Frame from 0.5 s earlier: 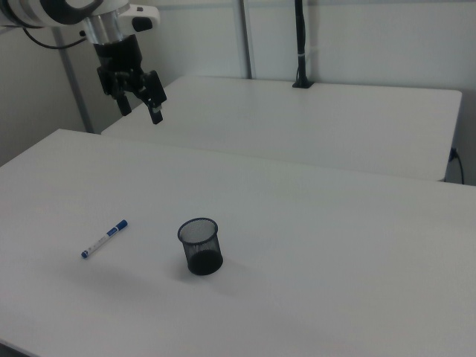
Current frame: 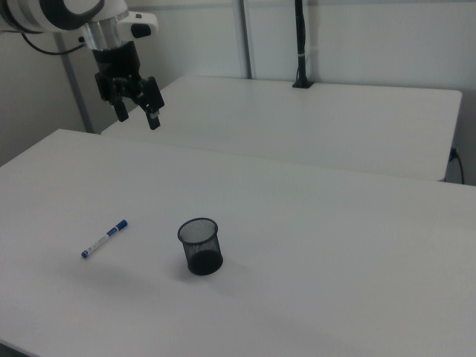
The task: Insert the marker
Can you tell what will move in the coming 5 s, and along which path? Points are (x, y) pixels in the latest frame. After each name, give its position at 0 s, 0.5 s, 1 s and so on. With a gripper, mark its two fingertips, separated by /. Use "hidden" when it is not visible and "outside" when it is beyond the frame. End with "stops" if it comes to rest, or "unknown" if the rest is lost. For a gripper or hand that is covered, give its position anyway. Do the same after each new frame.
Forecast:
blue and white marker: (105, 239) (105, 239) (105, 239) (105, 239) (105, 239) (105, 239) (105, 239) (109, 230) (119, 208) (129, 187) (153, 186)
gripper: (156, 127)/(127, 120) (156, 127)/(126, 121) (150, 149)/(113, 148) (116, 179)/(87, 175) (122, 207)/(103, 200) (124, 222)/(107, 216) (129, 228)/(112, 222) (128, 229)/(119, 226) (127, 221)/(123, 219) (141, 178)/(137, 177) (182, 149)/(177, 148)

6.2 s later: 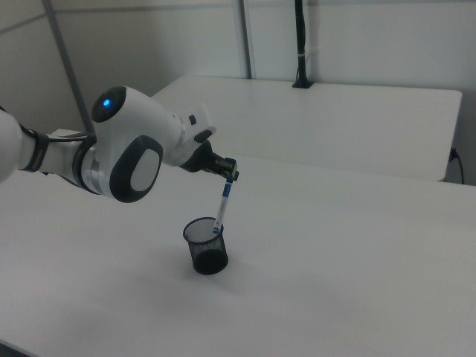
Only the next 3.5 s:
blue and white marker: (223, 204) (213, 201) (207, 213) (203, 228) (199, 243) stops
gripper: (237, 176)/(231, 174) (227, 174)/(221, 172) (220, 175)/(213, 173) (222, 176)/(211, 173) (220, 168)/(201, 160) (178, 138)/(152, 123) (176, 135)/(150, 120) (181, 131)/(153, 119)

